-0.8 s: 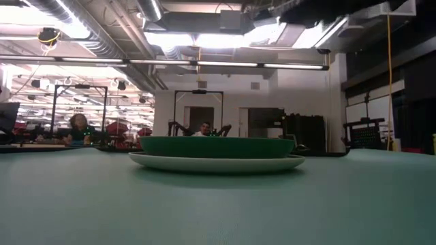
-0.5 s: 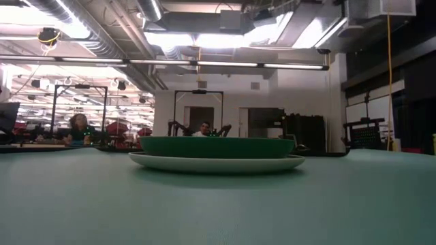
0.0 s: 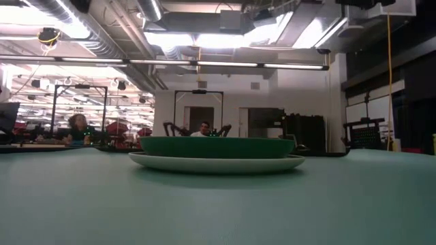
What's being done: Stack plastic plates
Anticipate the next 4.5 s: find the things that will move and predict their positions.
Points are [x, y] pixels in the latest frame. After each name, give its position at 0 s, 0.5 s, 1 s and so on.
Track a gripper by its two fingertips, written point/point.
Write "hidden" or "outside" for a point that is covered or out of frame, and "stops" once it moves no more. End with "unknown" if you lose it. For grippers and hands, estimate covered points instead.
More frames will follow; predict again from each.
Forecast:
robot's left gripper: outside [123, 13]/[119, 9] [119, 33]/[116, 30] [115, 48]/[113, 45] [113, 48]/[109, 44] stops
robot's right gripper: outside [334, 2]/[327, 2] [337, 37]/[331, 36] [356, 28]/[350, 28] [354, 47]/[348, 46] [350, 62]/[344, 61] stops

